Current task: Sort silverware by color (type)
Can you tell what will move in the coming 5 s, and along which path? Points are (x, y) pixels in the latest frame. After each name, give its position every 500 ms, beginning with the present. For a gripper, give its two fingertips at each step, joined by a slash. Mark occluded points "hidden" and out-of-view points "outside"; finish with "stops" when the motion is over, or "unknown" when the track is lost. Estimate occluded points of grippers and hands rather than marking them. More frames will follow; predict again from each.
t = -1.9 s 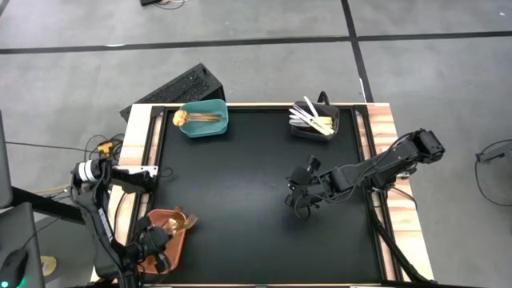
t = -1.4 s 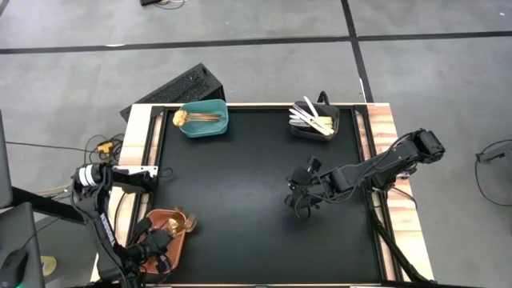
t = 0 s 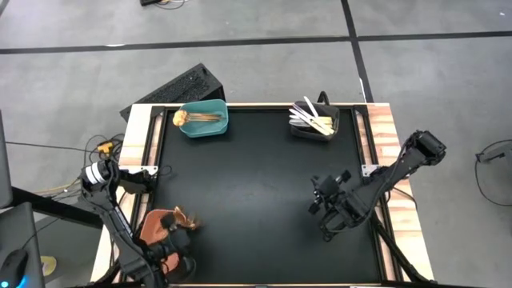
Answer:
left gripper: (178, 229)/(188, 238) (184, 226)/(196, 234) (180, 218)/(192, 227) (186, 209)/(195, 219) (207, 200)/(211, 207) (229, 194)/(230, 196) (235, 185)/(236, 187) (216, 166)/(217, 168) (204, 158)/(204, 160) (197, 157)/(197, 158) (195, 156)/(195, 158)
right gripper: (315, 199)/(316, 197) (317, 200)/(318, 198) (317, 201)/(318, 199) (320, 202)/(321, 199) (321, 208)/(321, 206) (311, 218)/(311, 216) (305, 208)/(305, 207) (304, 185)/(304, 183) (311, 177)/(311, 175) (320, 171)/(320, 169) (322, 170)/(322, 168)

